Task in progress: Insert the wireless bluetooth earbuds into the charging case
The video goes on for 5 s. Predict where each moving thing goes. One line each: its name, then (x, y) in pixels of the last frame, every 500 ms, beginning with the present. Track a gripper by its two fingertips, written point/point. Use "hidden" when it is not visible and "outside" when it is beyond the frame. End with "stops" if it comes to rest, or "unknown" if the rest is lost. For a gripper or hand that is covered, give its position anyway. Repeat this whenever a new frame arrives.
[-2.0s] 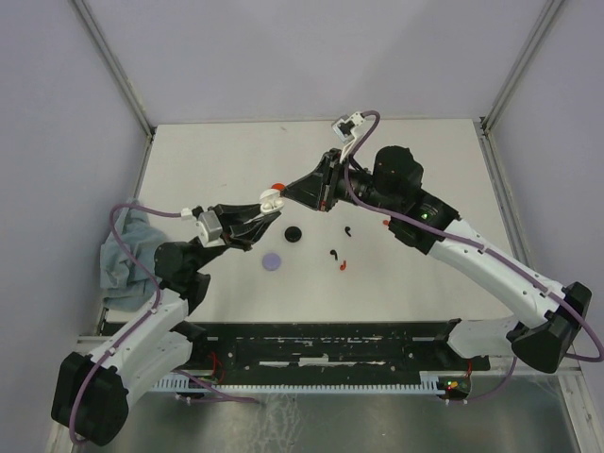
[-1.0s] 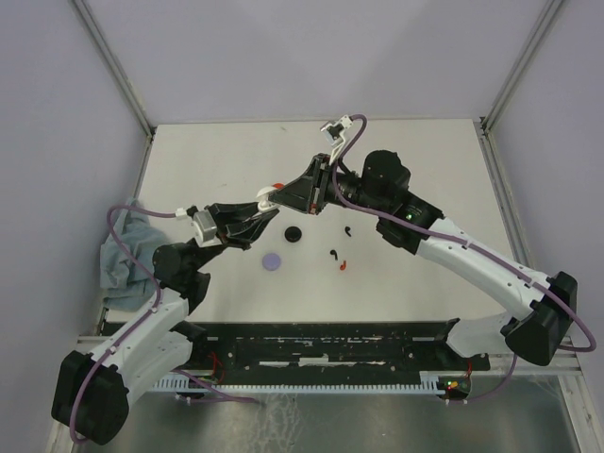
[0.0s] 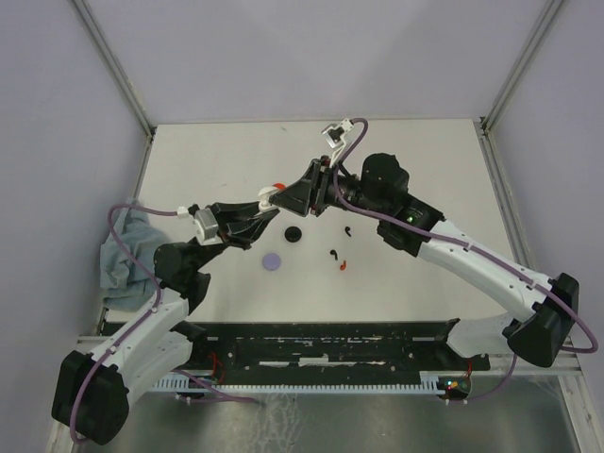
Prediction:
white charging case: (267, 198) (272, 202) (277, 200) (281, 197) (285, 199) (286, 221) (287, 256) (288, 269) stops
robot's left gripper: (273, 200)/(278, 207) (276, 206)/(280, 213) (284, 204)/(287, 211) (289, 204)/(291, 210) (292, 203)/(294, 208) (292, 220)/(295, 221) (287, 265)/(292, 262) (284, 278)/(292, 274) (260, 271)/(279, 263) (246, 254)/(269, 240) (275, 239)/(299, 229)
robot's right gripper: (271, 197)/(278, 193) (277, 205)/(295, 191) (274, 216)/(290, 197) (276, 214)/(289, 195) (282, 209)/(294, 191) (295, 206)/(312, 189) (316, 224)/(338, 210) (323, 230)/(345, 215) (329, 227)/(353, 212) (340, 230)/(367, 215) (344, 235)/(371, 220)

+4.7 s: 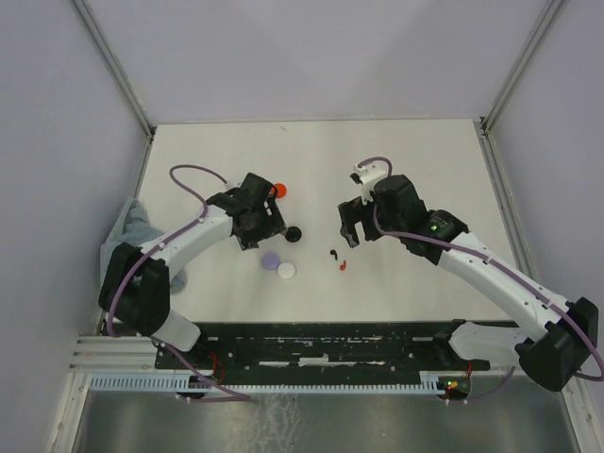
black charging case: (293, 234) (293, 234) (292, 235) (289, 237) hidden (303, 226) (308, 226) (313, 226) (314, 226) (314, 219) (314, 216)
robot's left gripper: (258, 245)/(282, 233) (281, 238)/(303, 230) (281, 239)/(300, 233) (281, 240)/(296, 235) (284, 224)/(300, 225) (293, 209)/(306, 221) (306, 214)/(315, 231) (311, 216)/(319, 235) (312, 217)/(320, 235) (302, 208)/(316, 232) (296, 204)/(305, 224)
robot's right gripper: (343, 231)/(370, 216) (346, 237)/(373, 222) (348, 238)/(375, 223) (349, 240)/(376, 226) (346, 231)/(373, 219) (329, 217)/(352, 209) (309, 218)/(325, 214) (308, 219)/(316, 218) (312, 225)/(316, 223) (315, 218)/(320, 216) (314, 216)/(318, 213)

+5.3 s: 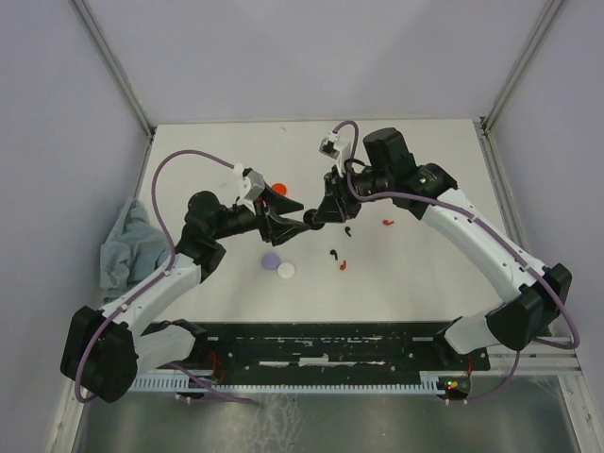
black charging case: (313, 219) (310, 218) (310, 220) (312, 222) (311, 226) (306, 227) (292, 223) (290, 224) stops
robot's left gripper: (304, 207)/(310, 225) (308, 216)/(308, 228) (315, 223)/(314, 231) (318, 227)/(318, 233) (314, 231)/(314, 238) (309, 232)/(310, 240) (292, 225)/(296, 231) (291, 226)/(295, 233) stops
robot's right gripper: (314, 218)/(316, 215) (311, 216)/(313, 212) (312, 219)/(313, 214) (314, 221)/(315, 216) (314, 216)/(316, 208) (316, 209)/(323, 196) (334, 225)/(346, 217) (334, 246)/(347, 240) (330, 255)/(341, 251) stops

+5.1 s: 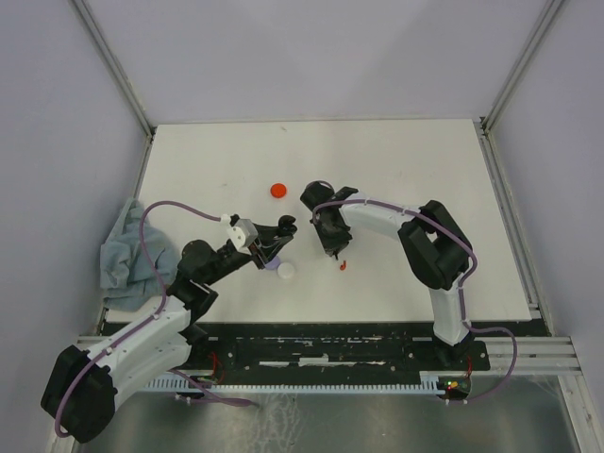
black charging case: (287, 226) (285, 222) (285, 221) (288, 222) (286, 220) (285, 217) (284, 214) (286, 213) (287, 215) (288, 218) (281, 212)
black earbud: (335, 254) (336, 255) hidden (308, 209) (291, 217) (288, 216) (285, 215) (286, 216) (287, 219) (289, 222) (282, 216)
robot's left gripper: (288, 228)/(292, 234) (286, 222)/(291, 229) (287, 220)/(291, 227) (290, 222)/(294, 228) (290, 220)/(294, 227) (290, 218)/(294, 225) (290, 215)/(294, 222) (290, 214)/(294, 220) (293, 218)/(296, 225) (292, 220)/(295, 227) (285, 216)/(290, 222)
robot's right gripper: (332, 253)/(337, 251) (334, 244)/(338, 243) (328, 215)/(331, 213) (307, 207)/(310, 205) (293, 212)/(296, 210) (289, 211)/(292, 208) (285, 212)/(288, 209) (286, 214)/(289, 211) (289, 224)/(298, 213) (298, 224)/(310, 211) (319, 211)/(338, 199)

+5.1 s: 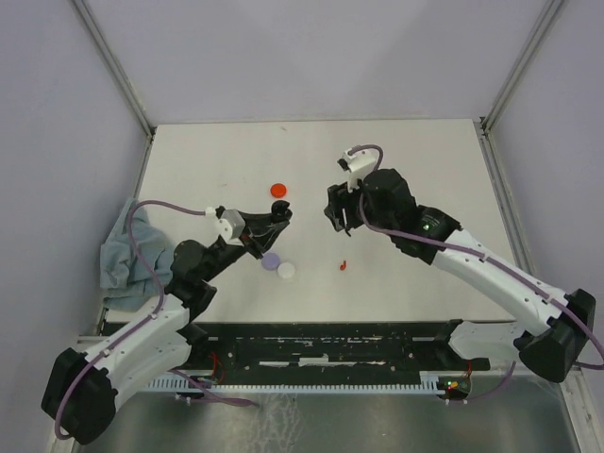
black earbud: (348, 231) (348, 231) (348, 231) (348, 231) (348, 231) (348, 231) (348, 231) (344, 219) hidden hidden (287, 199)
robot's right gripper: (326, 210)/(346, 199) (341, 220)/(361, 214) (339, 228)/(357, 222) (345, 233)/(361, 228) (345, 227)/(354, 224) (345, 232)/(350, 229) (347, 232)/(350, 231) (342, 215)/(345, 214) (322, 202)/(326, 200) (305, 193)/(308, 191) (287, 191)/(290, 189)

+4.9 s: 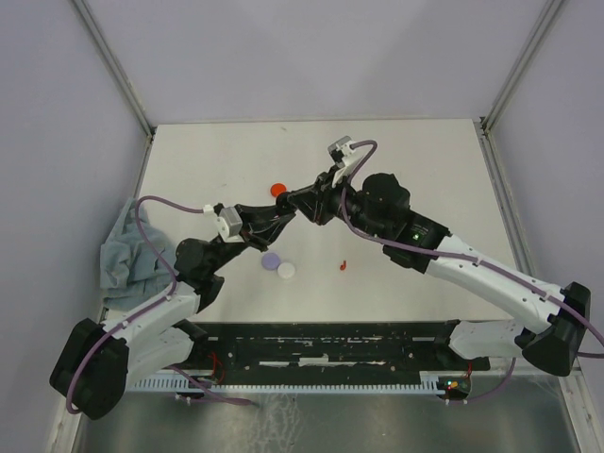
black charging case: (286, 203) (283, 200) (281, 197) (280, 194) (276, 191) (275, 191) (276, 192) (278, 194) (279, 198) stops
robot's left gripper: (290, 205)/(294, 211) (288, 201)/(293, 207) (286, 198)/(290, 204) (285, 196)/(290, 202) (281, 192)/(286, 198) (281, 192)/(286, 198) (283, 194)/(287, 200) (283, 197)/(288, 202) (284, 201)/(289, 207) stops
robot's right gripper: (290, 194)/(293, 192) (284, 190)/(287, 187) (282, 193)/(285, 191) (280, 192)/(283, 190) (279, 191)/(282, 189) (278, 192)/(281, 190) (278, 193)/(283, 190) (278, 199)/(285, 194) (281, 194)/(296, 185) (278, 212)/(292, 203) (275, 216)/(288, 208)

